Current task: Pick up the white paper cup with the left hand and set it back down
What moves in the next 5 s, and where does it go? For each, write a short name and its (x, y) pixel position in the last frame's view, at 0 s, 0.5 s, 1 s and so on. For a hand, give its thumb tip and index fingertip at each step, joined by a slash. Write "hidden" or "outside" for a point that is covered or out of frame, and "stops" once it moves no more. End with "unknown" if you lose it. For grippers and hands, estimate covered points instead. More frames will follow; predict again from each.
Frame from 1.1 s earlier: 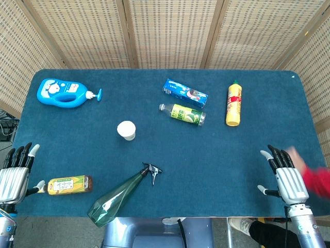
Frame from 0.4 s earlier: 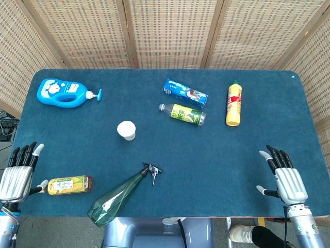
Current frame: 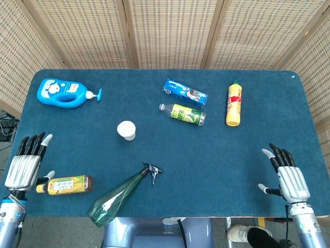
white paper cup: (126, 130) (126, 130) (126, 130) (126, 130) (126, 131) (127, 132) (124, 133) (118, 132) (111, 136) (108, 129) (108, 123)
left robot hand: (54, 172)/(52, 135) (85, 148)/(89, 118) (109, 141)/(116, 114) (119, 140)/(126, 115) (123, 141)/(130, 118) (126, 141)/(131, 122) (125, 140)/(127, 123) (118, 139)/(118, 125) (111, 144)/(111, 128) (112, 138)/(107, 115) (111, 138)/(106, 115)
right robot hand: (258, 184)/(262, 150) (262, 182)/(267, 147) (265, 180)/(272, 146) (267, 179)/(274, 144) (267, 179)/(275, 144) (267, 179)/(274, 144) (266, 179)/(273, 145) (265, 180)/(272, 145) stops

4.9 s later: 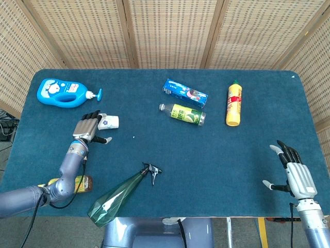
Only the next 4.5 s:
white paper cup: (108, 122) (108, 127) (109, 129) (109, 131) (113, 126) (115, 125) (116, 132) (116, 138) (113, 138) (112, 138)
left robot hand: (111, 138)/(106, 115) (110, 135)/(109, 116) (114, 137)/(113, 118) (114, 140)/(115, 122) (118, 134)/(118, 119) (120, 132)/(119, 117) (119, 138)/(119, 125) (118, 143)/(117, 129) (110, 143)/(109, 127) (91, 143)/(84, 116)
right robot hand: (263, 181)/(270, 146) (265, 180)/(272, 145) (266, 179)/(273, 144) (267, 178)/(276, 143) (266, 179)/(275, 143) (264, 180)/(273, 144) (263, 180)/(271, 145) (262, 180)/(270, 145) (262, 180)/(269, 145) (259, 183)/(264, 148)

